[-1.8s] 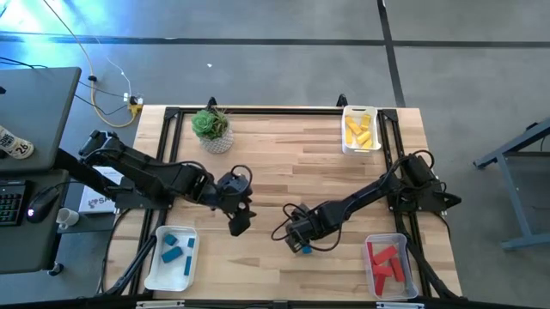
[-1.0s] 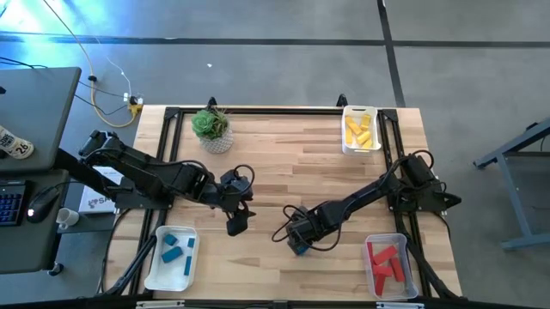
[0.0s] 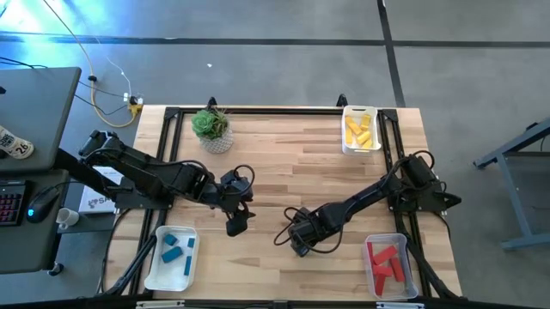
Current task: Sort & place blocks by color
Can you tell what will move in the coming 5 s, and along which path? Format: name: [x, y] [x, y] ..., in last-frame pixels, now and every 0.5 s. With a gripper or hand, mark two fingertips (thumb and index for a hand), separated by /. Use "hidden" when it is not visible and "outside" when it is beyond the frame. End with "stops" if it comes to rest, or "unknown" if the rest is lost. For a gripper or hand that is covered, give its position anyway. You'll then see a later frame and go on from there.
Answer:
blue arch block: hidden hidden [271, 220] [268, 215] [267, 215] [270, 204] [267, 197] [263, 188] [260, 188] [256, 190] [236, 191]
robot's left gripper: [253, 201]/[255, 214] [254, 200]/[255, 213] [256, 195]/[257, 205] [260, 200]/[256, 207] [267, 190]/[263, 197] [268, 189]/[263, 193] [267, 190]/[260, 194] [267, 190]/[260, 195] [267, 190]/[262, 194] stops
robot's right gripper: [309, 238]/[309, 238] [293, 233]/[293, 233] [278, 214]/[278, 214] [272, 205]/[272, 205] [271, 206]/[271, 206] [276, 196]/[276, 196] [275, 189]/[275, 189] [269, 180]/[269, 180] [267, 179]/[267, 179] [266, 183]/[268, 178] [267, 186]/[271, 174]

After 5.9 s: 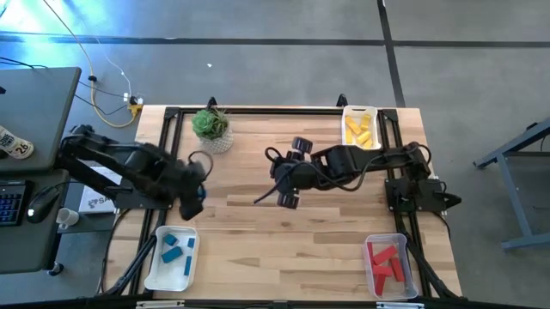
blue arch block: [199, 192] hidden hidden [179, 245] hidden hidden [179, 245] stops
robot's left gripper: [205, 193]/[207, 198] [176, 216]/[178, 222] [166, 231]/[168, 238] [162, 238]/[164, 249] [197, 221]/[198, 232] [212, 192]/[211, 203] [219, 188]/[216, 198] [213, 179]/[210, 188] [214, 175]/[212, 184] [218, 168]/[217, 176] [217, 164]/[217, 172]
robot's right gripper: [278, 176]/[280, 165] [278, 170]/[281, 159] [278, 167]/[281, 156] [278, 168]/[280, 157] [278, 166]/[281, 155] [277, 170]/[280, 160] [269, 174]/[272, 164] [263, 176]/[266, 166] [263, 179]/[265, 168] [291, 158]/[294, 147] [322, 147]/[325, 137]

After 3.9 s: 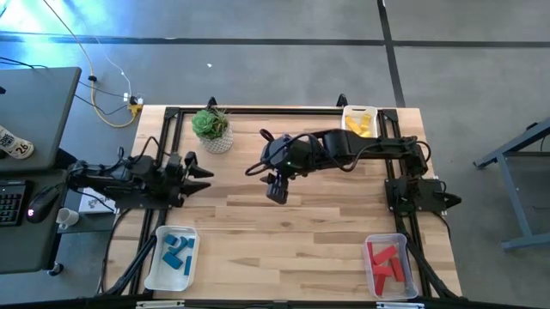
robot's left gripper: [213, 176]/[210, 184] [218, 171]/[217, 180] [217, 164]/[217, 172] stops
robot's right gripper: [262, 179]/[265, 169] [283, 165]/[285, 154] [318, 146]/[322, 136] [335, 154]/[339, 146] [338, 175]/[339, 167] [338, 188]/[337, 181] [340, 181]/[339, 174] [343, 180]/[342, 173] stops

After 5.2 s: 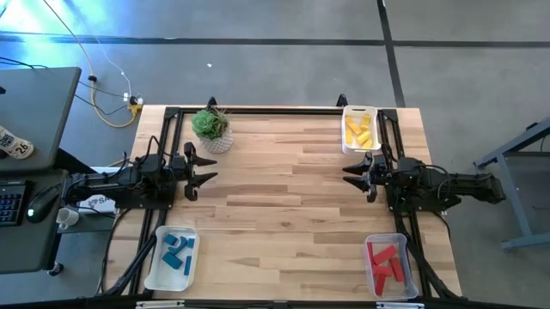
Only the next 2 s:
human hand: outside outside [9, 220]/[28, 211] [16, 215]/[35, 201] [21, 213]/[39, 196]

